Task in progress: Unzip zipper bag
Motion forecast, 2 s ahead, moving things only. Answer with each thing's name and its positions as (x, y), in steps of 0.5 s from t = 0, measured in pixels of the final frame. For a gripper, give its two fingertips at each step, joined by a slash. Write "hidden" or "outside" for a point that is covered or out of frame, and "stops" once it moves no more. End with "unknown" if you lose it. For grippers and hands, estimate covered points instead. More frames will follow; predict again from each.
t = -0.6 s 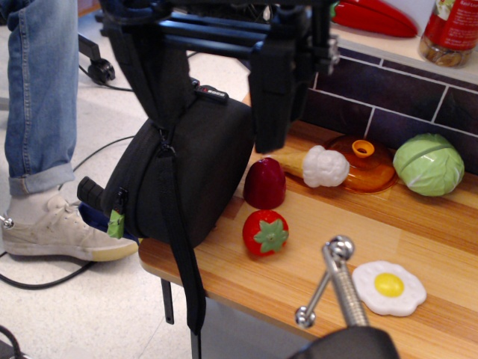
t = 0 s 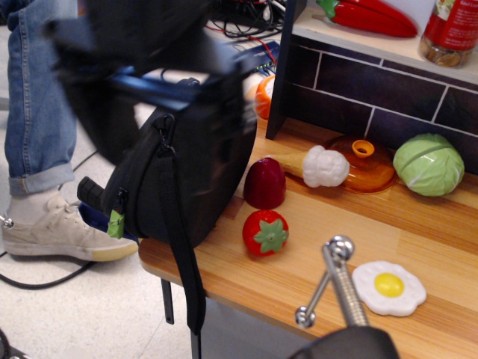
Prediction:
black robot gripper: (116, 162)/(203, 193) (74, 203)/(138, 233) (66, 232)/(119, 264) (79, 233)/(116, 255) (92, 234)/(113, 246)

